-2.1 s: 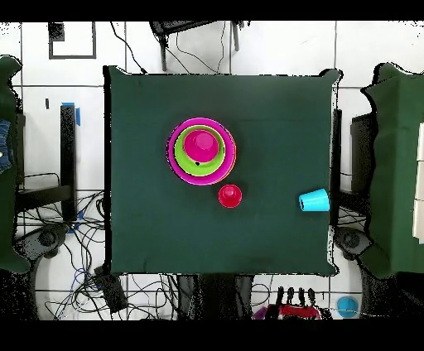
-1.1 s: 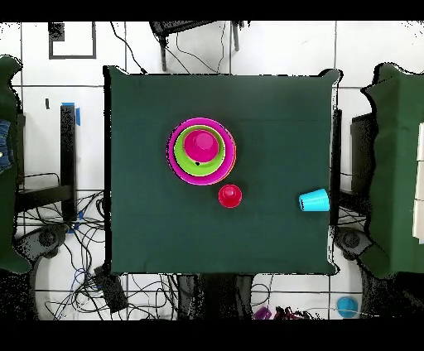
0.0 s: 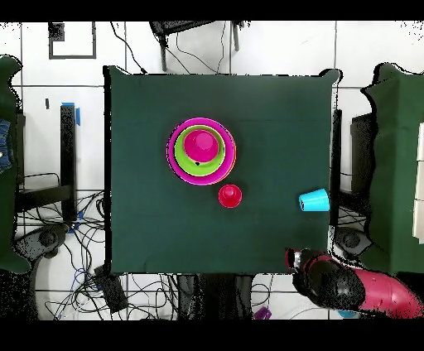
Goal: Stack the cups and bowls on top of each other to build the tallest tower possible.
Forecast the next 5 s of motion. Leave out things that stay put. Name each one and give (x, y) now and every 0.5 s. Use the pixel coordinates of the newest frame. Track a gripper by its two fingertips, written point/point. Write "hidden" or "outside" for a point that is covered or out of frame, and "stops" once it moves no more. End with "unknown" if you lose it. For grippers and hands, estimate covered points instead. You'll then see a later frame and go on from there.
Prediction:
gripper: (290, 245)/(302, 246) (287, 225)/(299, 226) (274, 213)/(285, 215) (259, 217)/(269, 218) (236, 221)/(246, 222) (228, 224)/(239, 224) (232, 225)/(243, 226) (229, 228)/(240, 228) (220, 229)/(230, 229) (214, 226)/(224, 226) (222, 224)/(232, 224)

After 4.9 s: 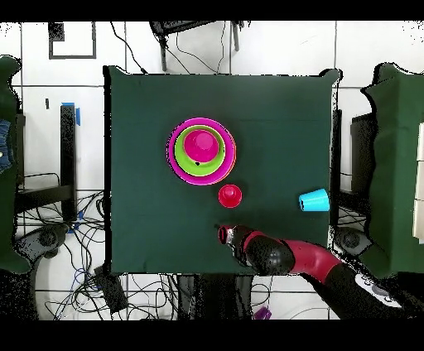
red plastic cup: (230, 196) (230, 196) (230, 196) (230, 196) (230, 196) (230, 196) (230, 196) (225, 210) stops
gripper: (218, 224)/(229, 225) (233, 221)/(244, 222) (241, 220)/(252, 221) (239, 215)/(250, 216) (237, 204)/(248, 205) (237, 197)/(248, 198) (234, 196)/(245, 198) (229, 206)/(240, 207) (229, 208)/(235, 208) stops

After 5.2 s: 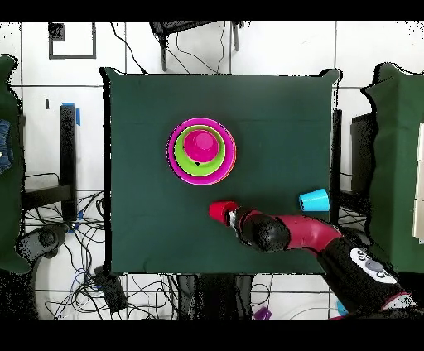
red plastic cup: (223, 212) (226, 228) (237, 232) (228, 226) (215, 230) (217, 221) (233, 209) (258, 202) (272, 193) (282, 183) (306, 173)
gripper: (229, 210)/(233, 210) (238, 226)/(238, 226) (254, 231)/(254, 231) (245, 225)/(245, 225) (232, 228)/(232, 228) (230, 218)/(230, 218) (246, 210)/(246, 210) (272, 205)/(272, 205) (284, 196)/(284, 196) (294, 184)/(294, 184) (319, 176)/(319, 176)

